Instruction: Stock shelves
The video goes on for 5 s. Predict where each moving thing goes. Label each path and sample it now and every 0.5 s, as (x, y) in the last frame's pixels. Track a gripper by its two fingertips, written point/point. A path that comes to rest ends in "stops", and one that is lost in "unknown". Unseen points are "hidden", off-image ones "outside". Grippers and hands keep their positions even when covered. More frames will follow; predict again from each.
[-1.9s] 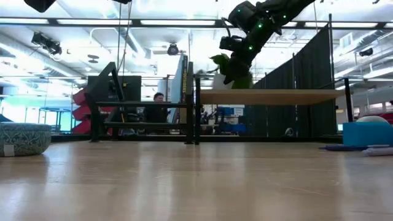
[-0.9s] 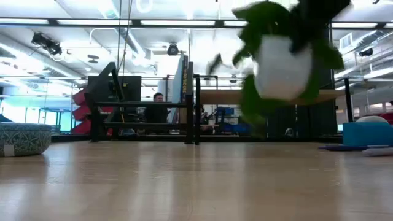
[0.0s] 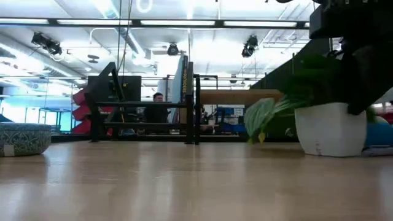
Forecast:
thin gray-blue book: (177, 88) (177, 88) (177, 88) (177, 88) (174, 86) (173, 67) (181, 25) (186, 43) (193, 106) (191, 120) (168, 131)
left gripper: outside outside outside (176, 62)/(187, 62) (178, 60)/(186, 60) (181, 58)/(185, 57) outside outside (150, 25)/(161, 16) (135, 53)/(148, 41) (130, 87)/(139, 82)

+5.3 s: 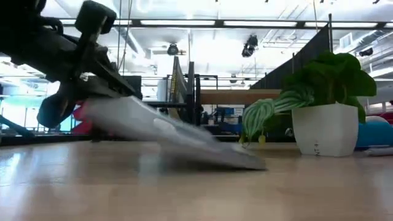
thin gray-blue book: (172, 135) (193, 160) stops
thick dark paperback book: (178, 91) (178, 91) (178, 91) (179, 87) (183, 64) (188, 41) (192, 22) hidden (253, 43) (196, 117) (203, 111)
left gripper: (125, 99)/(136, 94) (157, 17)/(166, 2) (163, 44)/(176, 36) (168, 61)/(185, 59) (173, 43)/(186, 41) (179, 25)/(188, 22) (183, 10)/(189, 7) outside (174, 23)/(184, 1) (136, 86)/(155, 72) (148, 94)/(151, 54)

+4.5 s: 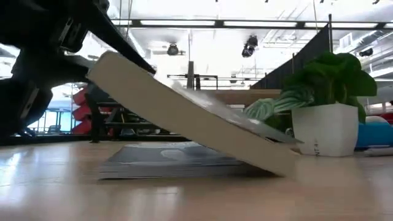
thick dark paperback book: (196, 117) (203, 111) (196, 124) (179, 148) (176, 153) stops
left gripper: (136, 86)/(155, 72) (148, 94)/(151, 54) outside outside outside outside (97, 8)/(93, 2) (97, 21)/(94, 10) (100, 34)/(97, 23) (103, 42)/(100, 33) (103, 42)/(100, 33)
right gripper: outside outside outside outside outside outside outside outside (291, 41)/(295, 31) (290, 40)/(294, 31) (301, 25)/(307, 16)

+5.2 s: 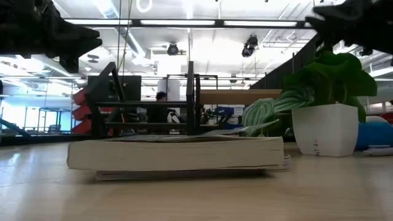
left gripper: (103, 42)/(100, 33) (103, 42)/(100, 34) (103, 42)/(100, 34) (104, 48)/(103, 40) (108, 60)/(109, 55) (109, 64)/(110, 60) (109, 61)/(110, 56) stops
right gripper: (305, 18)/(313, 9) (309, 53)/(311, 50) stops

